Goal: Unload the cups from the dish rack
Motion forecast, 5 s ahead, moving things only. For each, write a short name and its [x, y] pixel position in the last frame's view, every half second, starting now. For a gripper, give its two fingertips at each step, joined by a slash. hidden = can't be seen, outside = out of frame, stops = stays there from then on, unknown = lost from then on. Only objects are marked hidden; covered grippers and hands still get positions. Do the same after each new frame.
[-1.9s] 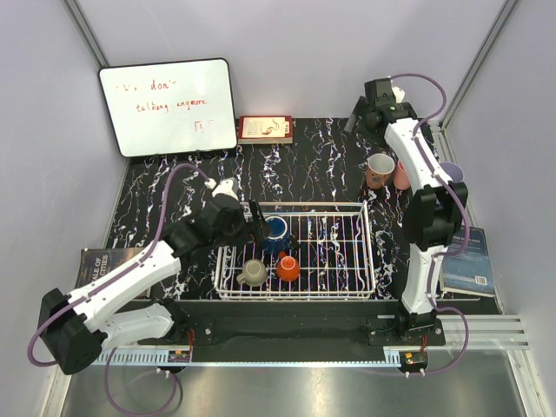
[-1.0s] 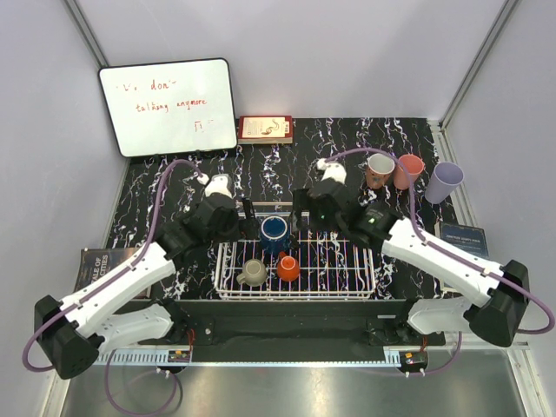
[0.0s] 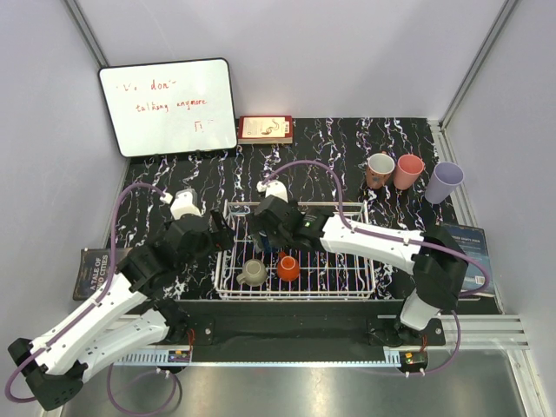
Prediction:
dark blue mug: [275, 234] [275, 234] hidden hidden [276, 221] [277, 221] [271, 223] [266, 224] [264, 227] [271, 230] [272, 226]
robot's left gripper: [202, 239]/[232, 231] [202, 241]/[231, 234] [202, 242]/[231, 235] [201, 243]/[231, 236] [210, 239]/[237, 232] [233, 220]/[248, 217] [254, 217]/[262, 218] [267, 219]/[271, 221] [272, 221]/[274, 224] [277, 227]/[277, 227] [276, 221]/[276, 222]
robot's right gripper: [257, 241]/[285, 230] [256, 240]/[283, 228] [257, 234]/[280, 224] [266, 237]/[291, 227] [273, 225]/[298, 219] [274, 227]/[289, 225] [266, 232]/[276, 228] [263, 232]/[272, 228] [262, 236]/[269, 231] [271, 245]/[276, 238] [269, 241]/[274, 234]

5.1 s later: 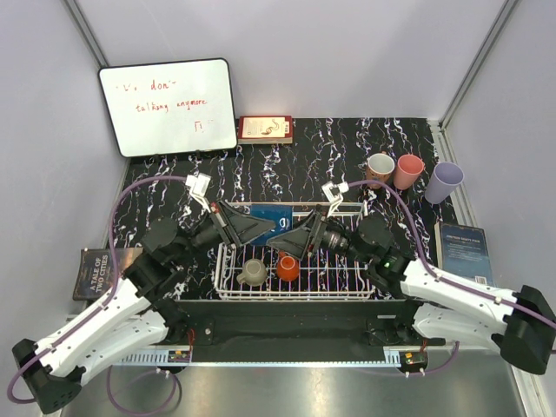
dark blue mug: [271, 224] [250, 220] hidden [191, 177] [194, 180] stops
robot's left gripper: [273, 220]/[274, 220] [257, 216]/[259, 217] [223, 170]/[225, 170] [199, 162]/[201, 161] [204, 178]/[206, 177] [207, 179]/[209, 178] [199, 175]/[211, 170] [187, 162]/[207, 150] [199, 190]/[224, 180] [195, 205]/[220, 195] [195, 207]/[221, 196]
robot's right gripper: [268, 240]/[275, 232] [275, 241]/[291, 234] [293, 225]/[317, 223] [292, 223]/[318, 221] [290, 225]/[316, 222] [285, 230]/[311, 226] [282, 227]/[308, 223] [281, 242]/[306, 236] [279, 269]/[305, 258] [278, 271]/[302, 262] [278, 269]/[296, 262]

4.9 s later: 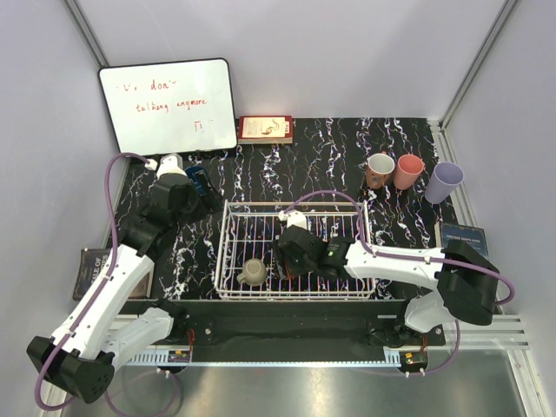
small orange cup: [288, 268] [286, 251] [281, 220] [277, 219] [275, 217] [271, 214] [269, 218] [276, 221] [279, 221] [276, 198] [285, 156]
robot's left gripper: [195, 206]/[221, 196] [196, 207]/[221, 197] [226, 204]/[244, 198] [253, 204]/[258, 201] [260, 203]/[261, 201] [267, 212]/[267, 211] [273, 213]/[274, 212] [278, 213]/[278, 212] [284, 216]/[284, 216] [277, 203]/[278, 203] [291, 149]/[292, 149]
robot's right gripper: [278, 269]/[296, 262] [280, 255]/[299, 248] [276, 226]/[292, 221] [277, 221]/[283, 221] [274, 218]/[276, 219] [269, 213]/[271, 213] [267, 219]/[267, 220] [276, 225]/[276, 224] [278, 226]/[280, 224] [292, 240]/[298, 235] [298, 245]/[312, 244]

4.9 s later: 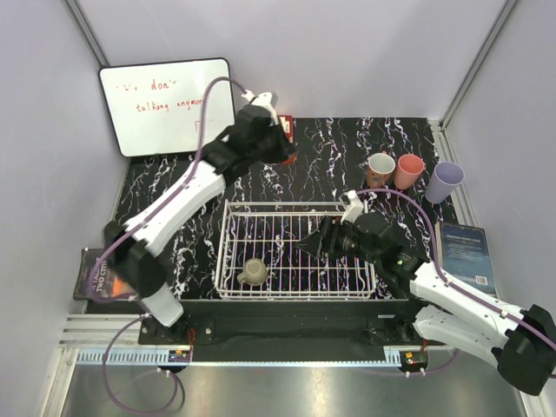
small orange cup: [286, 154] [277, 176] [276, 182] stops
robot's left gripper: [291, 150]/[292, 150] [283, 177]/[284, 177] [282, 182]/[283, 182] [281, 188]/[282, 188] [269, 183]/[289, 185] [240, 168]/[269, 164] [215, 218]/[245, 214] [202, 232]/[233, 227] [204, 233]/[235, 228] [206, 233]/[236, 228] [208, 236]/[238, 230]
robot's right gripper: [297, 244]/[311, 244] [303, 249]/[320, 248] [304, 251]/[321, 250] [304, 253]/[321, 252] [304, 253]/[321, 252] [277, 267]/[296, 259] [249, 275]/[273, 260] [240, 279]/[265, 263] [240, 279]/[264, 264] [254, 269]/[279, 256] [264, 261]/[290, 250]

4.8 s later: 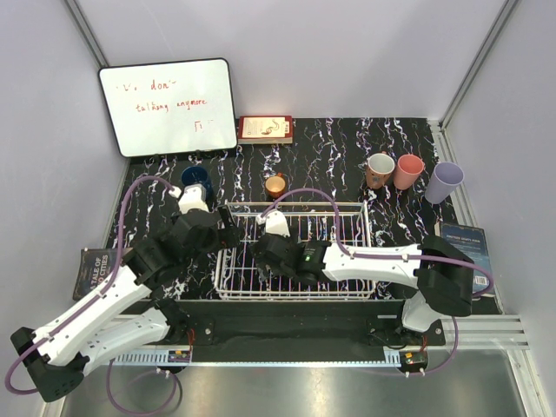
small beige cup: hidden [272, 263] [275, 260] [278, 260] [273, 260] [271, 261] [274, 262] [280, 263] [290, 256] [292, 246] [289, 240]
white wire dish rack: [295, 251] [295, 251] [295, 251] [295, 251] [295, 251] [295, 251] [295, 251] [295, 251] [295, 251] [303, 251] [315, 251]
robot's left gripper: [207, 235]/[238, 229] [209, 237]/[239, 232] [209, 237]/[239, 232] [210, 238]/[240, 233] [212, 240]/[242, 235] [213, 242]/[243, 237] [214, 242]/[243, 237] [215, 243]/[244, 237] [215, 242]/[244, 237] [222, 242]/[249, 237] [243, 244]/[263, 240]
robot's right gripper: [264, 265]/[289, 253] [264, 260]/[289, 250] [266, 259]/[294, 248] [269, 260]/[297, 247] [266, 260]/[295, 251] [264, 261]/[293, 252] [268, 260]/[292, 254] [276, 263]/[300, 257] [278, 253]/[303, 246] [290, 239]/[310, 238] [287, 240]/[299, 241]

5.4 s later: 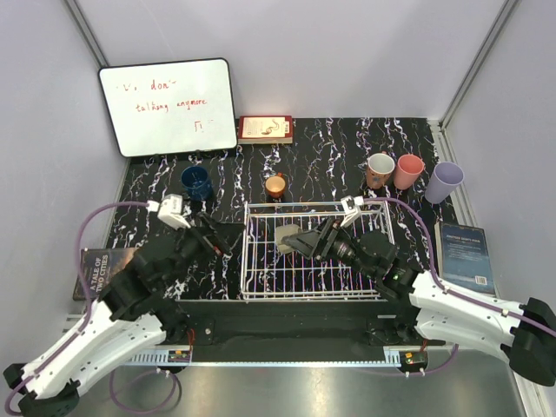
small beige cup: [288, 238] [277, 235] [270, 233] [266, 233] [266, 234] [268, 234] [270, 235] [271, 236] [264, 224] [250, 199] hidden
robot's left gripper: [223, 228]/[244, 224] [240, 230]/[250, 232] [253, 229]/[257, 234] [260, 229]/[262, 232] [264, 233]/[265, 236] [265, 236]/[265, 236] [268, 233]/[268, 233] [270, 238]/[270, 238] [263, 231]/[263, 231] [254, 182]/[254, 182] [238, 168]/[238, 168]
robot's right gripper: [285, 238]/[295, 238] [275, 234]/[281, 234] [269, 231]/[273, 231] [267, 233]/[270, 233] [266, 234]/[269, 233] [268, 231]/[269, 231] [269, 228]/[271, 228] [270, 236]/[277, 233] [291, 221]/[304, 220] [299, 230]/[320, 231] [302, 233]/[324, 232]

